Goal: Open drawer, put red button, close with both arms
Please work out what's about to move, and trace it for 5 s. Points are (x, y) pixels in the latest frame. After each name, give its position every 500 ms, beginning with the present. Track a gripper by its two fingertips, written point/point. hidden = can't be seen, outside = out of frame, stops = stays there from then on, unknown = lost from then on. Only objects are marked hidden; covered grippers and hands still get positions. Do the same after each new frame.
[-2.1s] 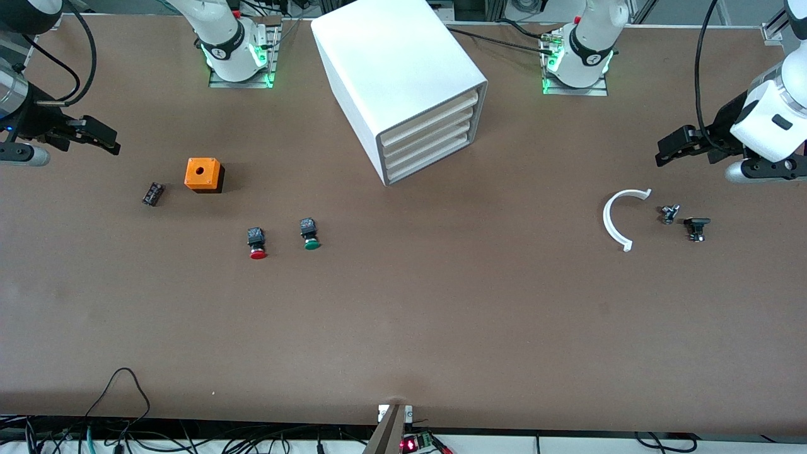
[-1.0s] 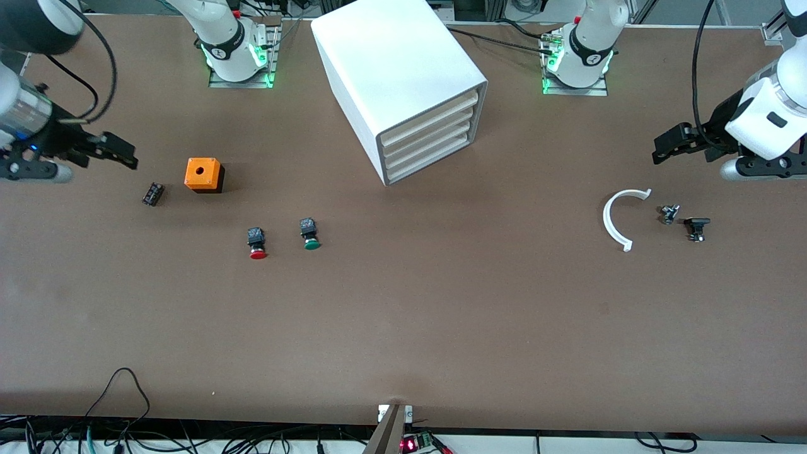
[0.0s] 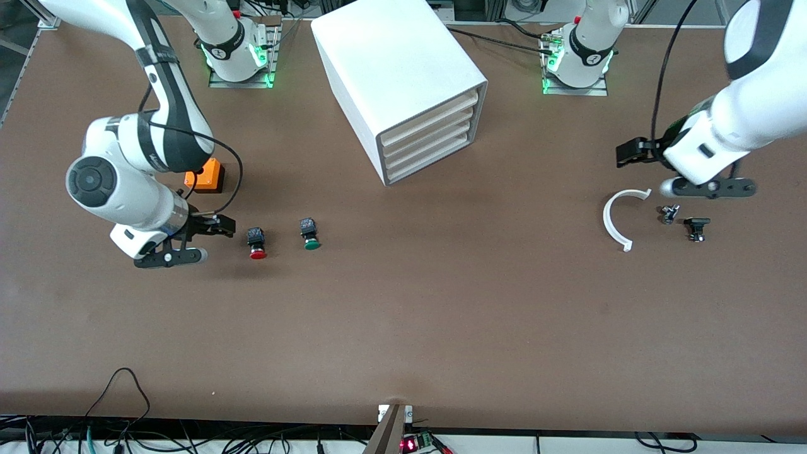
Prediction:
red push button: (256, 243) (256, 243) (256, 243) (256, 244) (254, 251) (259, 255) (267, 257) (324, 237) (403, 199) (446, 177) (446, 176)
white cabinet drawer: (412, 105) (412, 105) (412, 105) (412, 105) (412, 105) (420, 118) (434, 141) (442, 156) (448, 165) stops
robot's left gripper: (620, 163)/(666, 163) (544, 160)/(576, 160) (485, 150)/(508, 151) (455, 125)/(477, 131) (440, 120)/(462, 126) (443, 124)/(452, 127) (470, 163)/(477, 165) (477, 180)/(489, 183) (533, 214)/(553, 215) (619, 188)/(656, 198) (678, 155)/(731, 160)
robot's right gripper: (189, 237)/(227, 234) (224, 241)/(258, 234) (236, 238)/(268, 231) (243, 237)/(269, 231) (248, 240)/(262, 236) (235, 254)/(250, 250) (235, 261)/(251, 252) (304, 244)/(315, 229) (390, 207)/(394, 192) (432, 194)/(430, 180) (430, 195)/(426, 182)

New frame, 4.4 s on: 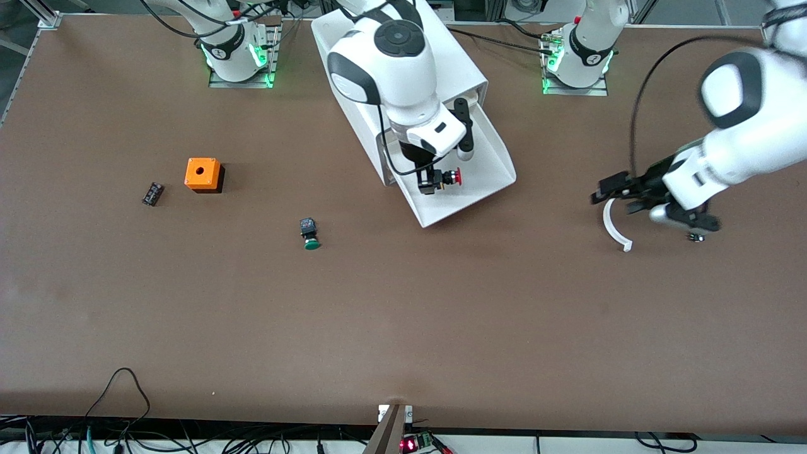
red push button: (446, 178) (446, 176) (445, 174) (446, 172) (446, 170) (446, 170) (445, 168) (442, 164) (439, 160) (426, 137) hidden
white cabinet drawer: (448, 165) (448, 165) (448, 165) (448, 165) (448, 165) (448, 165) (446, 163) (443, 158) (439, 154) (424, 127) (414, 109)
robot's left gripper: (595, 200)/(627, 209) (675, 158)/(726, 163) (681, 156)/(733, 159) (677, 160)/(727, 158) (678, 164)/(728, 160) (631, 201)/(676, 197) (540, 223)/(574, 211) (511, 223)/(541, 210) (476, 200)/(507, 190) (457, 162)/(489, 156) (444, 140)/(478, 137)
robot's right gripper: (428, 194)/(427, 179) (433, 196)/(430, 182) (430, 189)/(426, 176) (438, 186)/(432, 166) (434, 188)/(437, 157) (325, 232)/(357, 201) (248, 228)/(293, 222) (163, 224)/(209, 235) (97, 200)/(145, 211) (45, 179)/(94, 185) (53, 167)/(101, 173)

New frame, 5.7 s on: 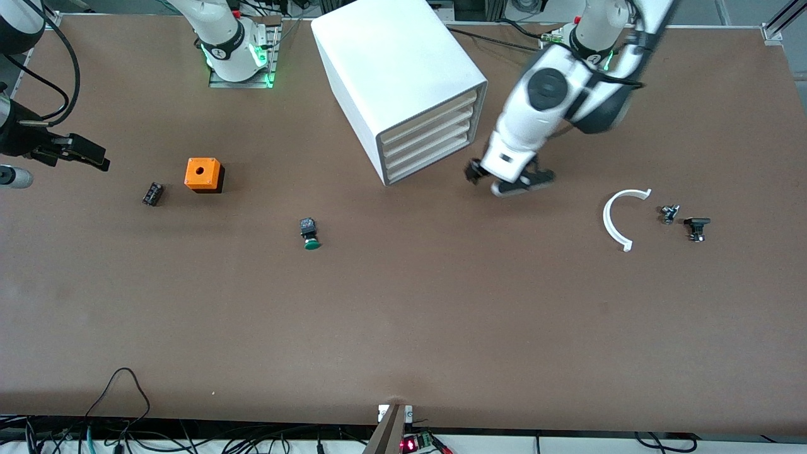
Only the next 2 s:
robot's left gripper: (474, 179)/(507, 171) (571, 192)/(610, 180) (662, 146)/(709, 135) (640, 172)/(685, 161) (639, 171)/(684, 160)

